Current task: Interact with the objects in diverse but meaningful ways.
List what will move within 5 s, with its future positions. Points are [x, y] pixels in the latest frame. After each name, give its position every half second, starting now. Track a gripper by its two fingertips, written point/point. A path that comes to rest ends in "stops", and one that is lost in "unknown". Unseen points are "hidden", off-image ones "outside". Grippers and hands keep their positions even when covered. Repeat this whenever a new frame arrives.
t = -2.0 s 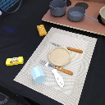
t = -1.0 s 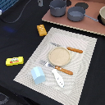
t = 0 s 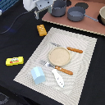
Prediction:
toy bread loaf: [42, 30] [42, 30] [42, 30] [42, 30] [42, 30] [42, 30] [42, 30] [42, 27] [42, 22] [45, 20] [51, 22]
robot gripper: [37, 19]/[50, 13] [36, 21]/[51, 17] [37, 25]/[51, 22] [37, 28]/[51, 25] [37, 30]/[50, 27] [36, 33]/[49, 30] [36, 35]/[49, 32] [37, 31]/[48, 29] [38, 27]/[48, 24] [41, 25]/[50, 22] [47, 27]/[56, 23]

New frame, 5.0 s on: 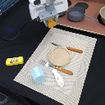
toy bread loaf: [51, 22] [58, 27] [62, 32] [65, 36] [65, 37] stops
robot gripper: [47, 27]/[56, 23] [54, 31]/[63, 28] [58, 36]/[67, 33] [62, 40]/[71, 37] [61, 41]/[71, 39] [60, 41]/[73, 38] [57, 37]/[71, 35] [50, 34]/[66, 32] [37, 37]/[53, 36] [25, 41]/[42, 40] [19, 46]/[36, 42]

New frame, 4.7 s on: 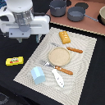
yellow butter box: [15, 61] [15, 61] [15, 61] [15, 61] [15, 61] [15, 61] [15, 61] [15, 61] [14, 61] [16, 61] [21, 52]
robot gripper: [20, 42]/[38, 42] [18, 49]/[34, 41] [16, 52]/[29, 43] [15, 55]/[24, 45] [14, 59]/[19, 48] [12, 64]/[18, 52] [10, 67]/[16, 55] [10, 69]/[16, 56] [12, 66]/[15, 59] [14, 66]/[16, 59] [19, 57]/[20, 50]

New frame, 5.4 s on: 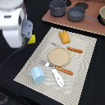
yellow butter box: [26, 40] [37, 26] [46, 17] [50, 19] [52, 24] [53, 28] [53, 30] [53, 32] [53, 33] stops
robot gripper: [24, 45]/[25, 38] [36, 31]/[36, 24] [46, 22]/[45, 16] [51, 23]/[48, 17] [53, 28]/[50, 23] [54, 31]/[51, 26] [54, 33]/[50, 29] [55, 34]/[50, 28] [57, 34]/[49, 26] [53, 37]/[46, 28] [50, 40]/[44, 31]

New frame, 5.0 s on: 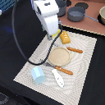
robot gripper: [50, 40]/[44, 31] [49, 43]/[44, 32] [47, 47]/[44, 36] [43, 57]/[41, 44] [39, 68]/[39, 54] [39, 76]/[40, 61] [38, 80]/[38, 65] [38, 82]/[37, 67] [39, 83]/[37, 68] [40, 82]/[39, 67] [40, 83]/[38, 68]

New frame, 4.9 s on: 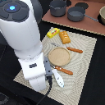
light blue milk carton: hidden [38, 75] [38, 75] hidden [63, 52] [73, 41] [79, 32] [79, 32] [79, 34] [79, 35] [79, 36]
robot gripper: [40, 83]/[38, 68] [39, 83]/[37, 69] [42, 79]/[41, 70] [54, 70]/[51, 61] [66, 56]/[62, 48] [76, 44]/[71, 38] [82, 35]/[76, 29] [83, 35]/[77, 29] [83, 36]/[76, 30] [83, 38]/[76, 31] [84, 39]/[75, 31]

